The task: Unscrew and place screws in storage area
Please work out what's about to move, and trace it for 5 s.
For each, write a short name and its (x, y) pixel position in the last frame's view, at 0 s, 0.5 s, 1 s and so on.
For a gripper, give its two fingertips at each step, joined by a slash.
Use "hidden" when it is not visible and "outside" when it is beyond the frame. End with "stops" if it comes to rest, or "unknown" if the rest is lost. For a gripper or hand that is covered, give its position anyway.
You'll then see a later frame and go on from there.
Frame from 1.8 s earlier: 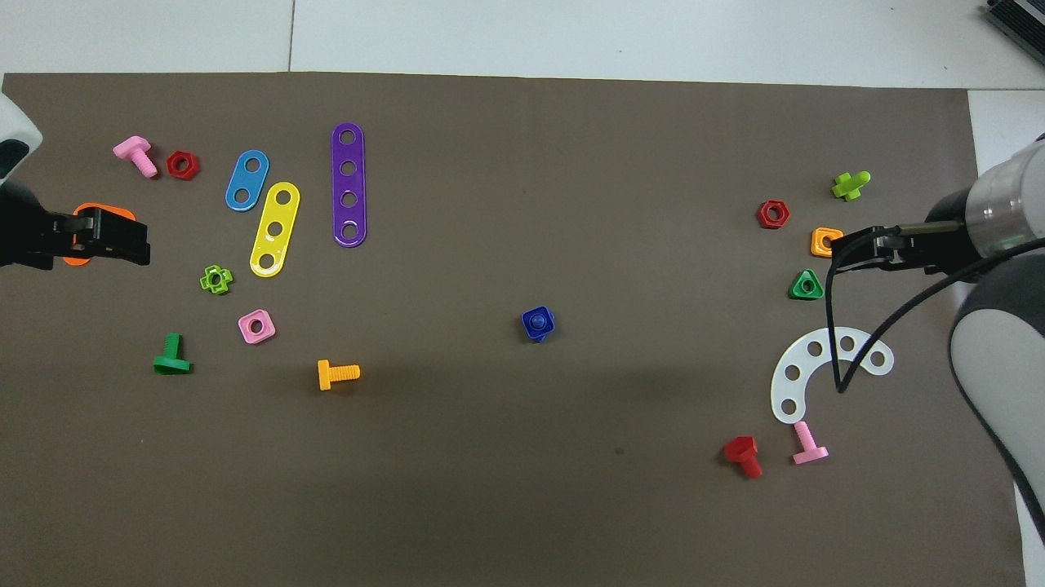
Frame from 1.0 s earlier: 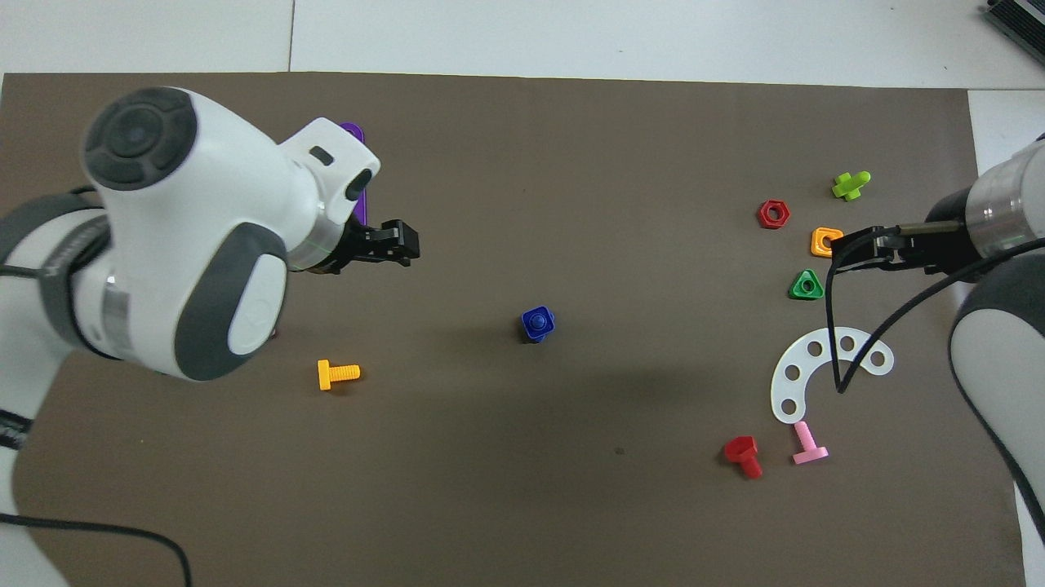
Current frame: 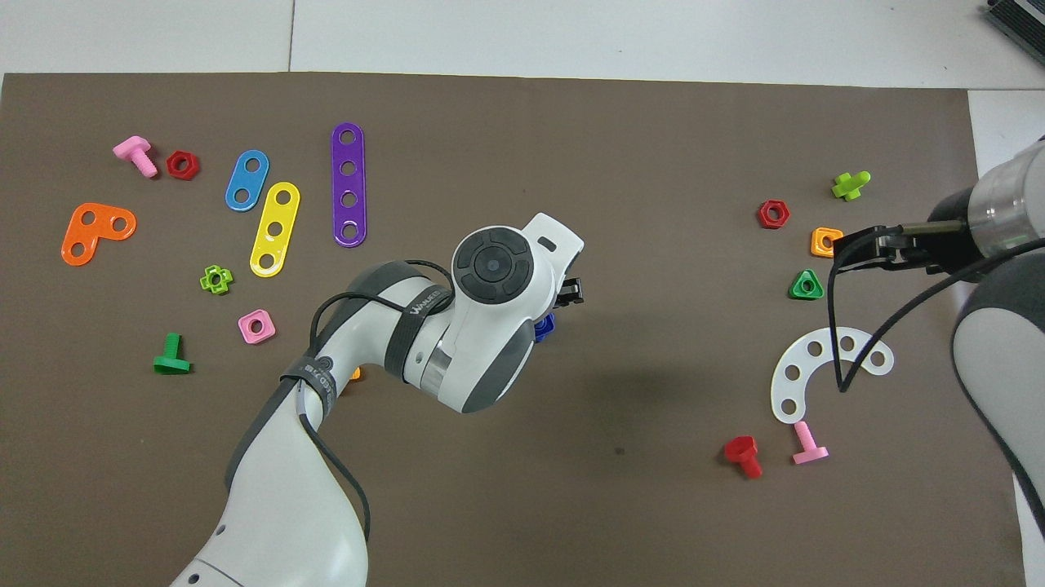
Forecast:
blue square nut: (537, 323) (537, 323) hidden hidden hidden hidden (446, 263) (372, 289) (342, 302) (333, 307) (333, 307)
robot's left gripper: (561, 296)/(508, 305) (554, 303)/(511, 310) (557, 311)/(516, 316) (554, 314)/(518, 319) (552, 316)/(524, 320) (552, 309)/(523, 314) (460, 251)/(430, 257) (377, 276)/(349, 275) (355, 301)/(327, 298) (355, 295)/(301, 287) (270, 252)/(206, 251)
robot's right gripper: (928, 263)/(842, 263) (928, 263)/(842, 263) (928, 263)/(842, 263) (928, 263)/(842, 263) (929, 263)/(843, 263) (944, 265)/(858, 262) (933, 263)/(847, 262) (820, 255)/(740, 254) (662, 263)/(592, 259) (582, 269)/(520, 264) (570, 290)/(516, 287)

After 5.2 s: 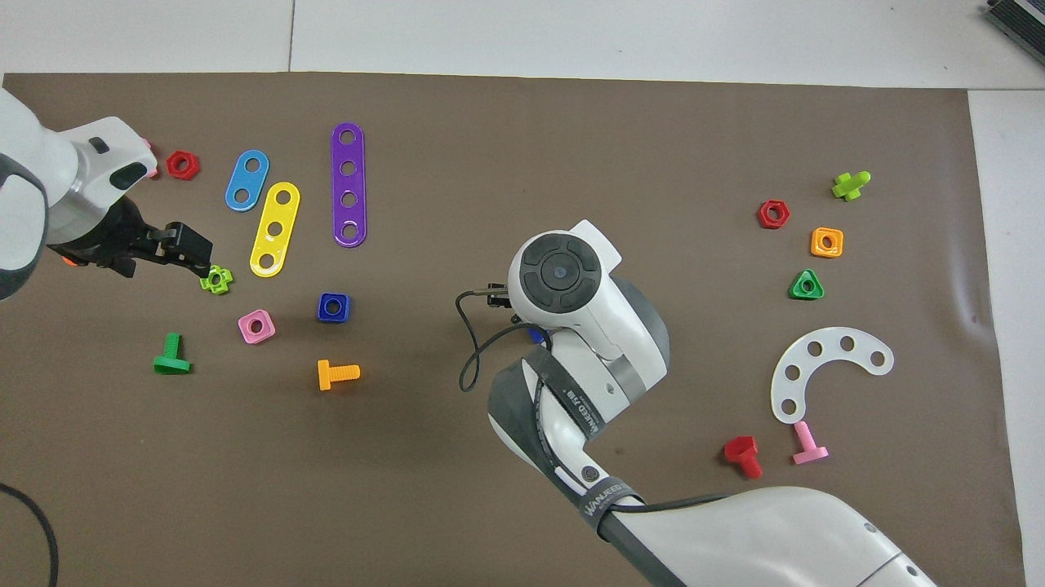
blue screw: (537, 326) hidden hidden hidden hidden (627, 310) (732, 297) (741, 297) stops
robot's left gripper: (200, 268)/(129, 268) (147, 325)/(70, 329) (127, 290)/(42, 291) (129, 284)/(44, 284) (130, 258)/(41, 254) (135, 275)/(42, 269) (123, 269)/(29, 266) (129, 273)/(36, 270) (112, 274)/(19, 275) (118, 273)/(25, 274) (95, 273)/(1, 278)
robot's right gripper: (566, 302)/(515, 300) (563, 313)/(519, 312) (558, 316)/(521, 316) (558, 320)/(526, 320) (549, 320)/(537, 320) (628, 301)/(615, 300) (749, 284)/(736, 285) (765, 281)/(753, 281) (765, 288)/(751, 288) (798, 268)/(746, 267) (850, 249)/(780, 247)

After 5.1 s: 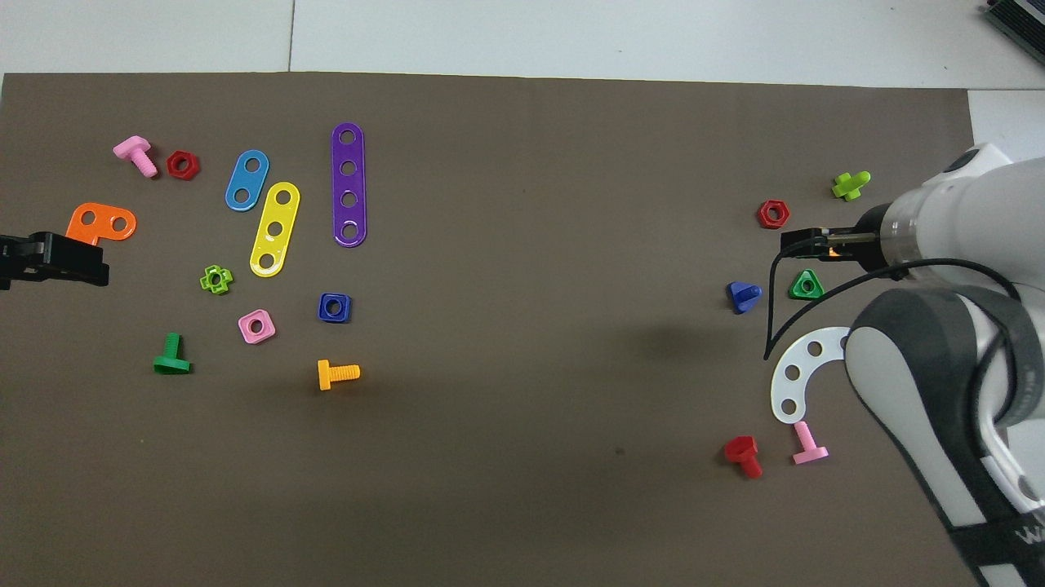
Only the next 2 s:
robot's right gripper: (862, 250)/(789, 249) (920, 254)/(836, 252) (934, 266)/(847, 263) stops

